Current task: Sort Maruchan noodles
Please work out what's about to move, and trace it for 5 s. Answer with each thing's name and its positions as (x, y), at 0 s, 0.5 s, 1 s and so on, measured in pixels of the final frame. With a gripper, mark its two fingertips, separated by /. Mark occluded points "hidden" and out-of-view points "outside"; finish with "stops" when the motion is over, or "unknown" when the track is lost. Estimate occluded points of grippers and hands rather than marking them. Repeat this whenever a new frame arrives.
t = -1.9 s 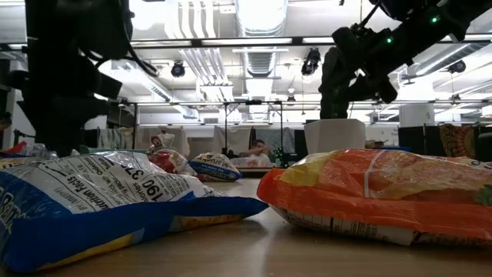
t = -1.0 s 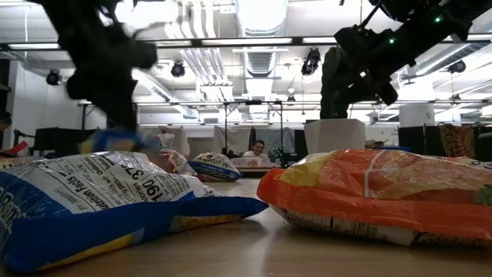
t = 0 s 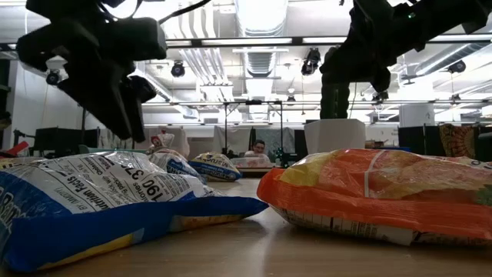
blue soy sauce ramen packet: (168, 168) (166, 172) (164, 172) (164, 159) (166, 139) (171, 126) (183, 122) (213, 89) (228, 60) (234, 45) (233, 45)
robot's left gripper: (142, 138)/(129, 136) (140, 158)/(123, 162) (139, 171)/(131, 173) (151, 134)/(151, 134) (167, 88)/(167, 88) (175, 79)/(175, 79) (183, 65)/(182, 64) (189, 33)/(180, 17) (200, 39)/(192, 20) (221, 45)/(222, 29) (223, 44)/(223, 34)
robot's right gripper: (320, 73)/(324, 81) (320, 73)/(324, 81) (312, 89)/(316, 95) (277, 91)/(280, 96) (212, 104)/(217, 107) (184, 131)/(190, 130) (191, 124)/(191, 124) (230, 107)/(230, 108) (244, 57)/(244, 58) stops

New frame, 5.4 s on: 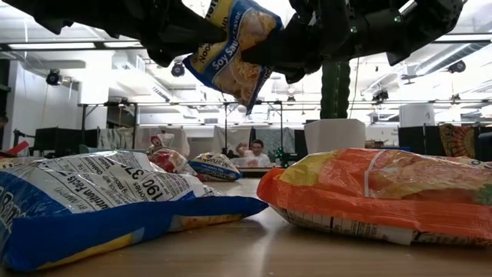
blue soy sauce ramen packet: (233, 45) (229, 42) (169, 131) (177, 145) (186, 158) (192, 169) (194, 168) (193, 164) (171, 133) (148, 72) (125, 12)
blue ramen packet with white nutrition label: (104, 206) (104, 206) (102, 205) (96, 207) (91, 209) (86, 210) stops
robot's left gripper: (223, 42)/(223, 38) (213, 34)/(212, 31) outside outside (177, 78)/(175, 73) (185, 112)/(186, 106) (192, 171)/(192, 172) (192, 177)/(191, 178) (190, 99)/(190, 99) (179, 3)/(179, 2) (139, 6)/(139, 6)
robot's right gripper: (242, 56)/(242, 58) (250, 40)/(248, 52) (281, 14)/(277, 28) (283, 15)/(280, 29) (283, 14)/(280, 28) (282, 9)/(279, 24) (283, 14)/(281, 29) (284, 18)/(282, 32) (295, 35)/(291, 48) (320, 39)/(315, 54) (328, 49)/(323, 63)

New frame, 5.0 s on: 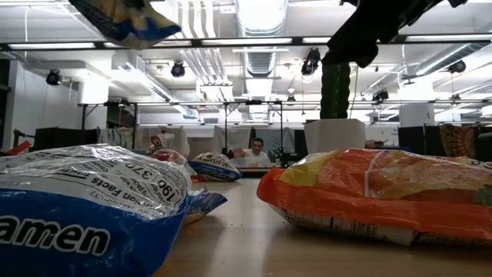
blue soy sauce ramen packet: (125, 12) (45, 9) hidden hidden hidden hidden hidden hidden hidden hidden hidden
robot's left gripper: (139, 6)/(139, 6) outside outside outside outside outside outside outside (101, 58)/(94, 59) (146, 19)/(146, 18) outside
robot's right gripper: (328, 49)/(323, 63) (339, 63)/(334, 77) (341, 66)/(336, 79) (339, 64)/(334, 78) (338, 64)/(334, 77) (338, 64)/(334, 78) (338, 63)/(333, 77) (335, 60)/(331, 75) (322, 50)/(319, 66) (285, 72)/(290, 84) (226, 74)/(237, 83)

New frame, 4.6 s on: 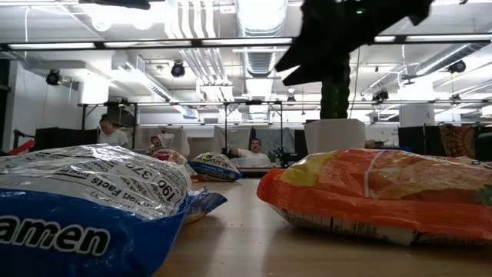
red ramen packet: (169, 165) (169, 165) (169, 165) (169, 165) (169, 170) (169, 172) (168, 172) (168, 172) (168, 172) (168, 173) (160, 162)
robot's left gripper: (148, 7)/(148, 7) (122, 1)/(123, 0) (110, 16)/(111, 15) (105, 20)/(106, 20) stops
robot's right gripper: (275, 72)/(282, 84) (212, 75)/(225, 83) (174, 98)/(188, 101) (160, 138)/(176, 138) (161, 166)/(178, 164) (166, 162)/(167, 162) (142, 115)/(142, 115) (146, 118)/(147, 119) (149, 152)/(167, 151) (163, 176)/(179, 172) (166, 166)/(168, 166)

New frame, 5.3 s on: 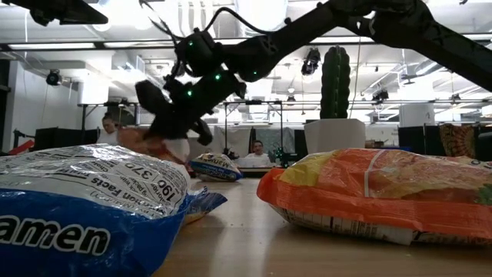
red ramen packet: (152, 150) (153, 118) (157, 101) (147, 106) (146, 123) (137, 132) (125, 139) (118, 143) stops
robot's left gripper: (105, 20)/(106, 20) (105, 20)/(106, 20) (105, 19)/(106, 19) (105, 16)/(106, 15) (105, 16)/(106, 15) (105, 16)/(106, 15) (105, 16)/(106, 16) (105, 16)/(106, 16) (106, 16)/(107, 15) (114, 13)/(115, 12) (120, 6)/(121, 5)
robot's right gripper: (147, 138)/(148, 138) (149, 101)/(150, 102) (161, 87)/(161, 88) (147, 94)/(148, 95) (148, 111)/(148, 112) (148, 111)/(153, 118) (140, 104)/(145, 112) (127, 43)/(127, 50) outside outside outside

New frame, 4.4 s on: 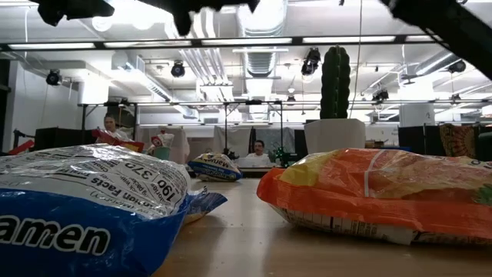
robot's left gripper: (112, 12)/(113, 11) (119, 6)/(120, 5) (121, 9)/(122, 7) (121, 8)/(123, 6) (145, 31)/(147, 29) (154, 113)/(155, 113) (130, 125)/(131, 127) (125, 124)/(121, 130) (126, 134)/(122, 140) (122, 142)/(119, 147) (120, 145)/(120, 145)
robot's right gripper: outside outside outside outside outside (305, 3)/(303, 7) (302, 10)/(300, 14) stops

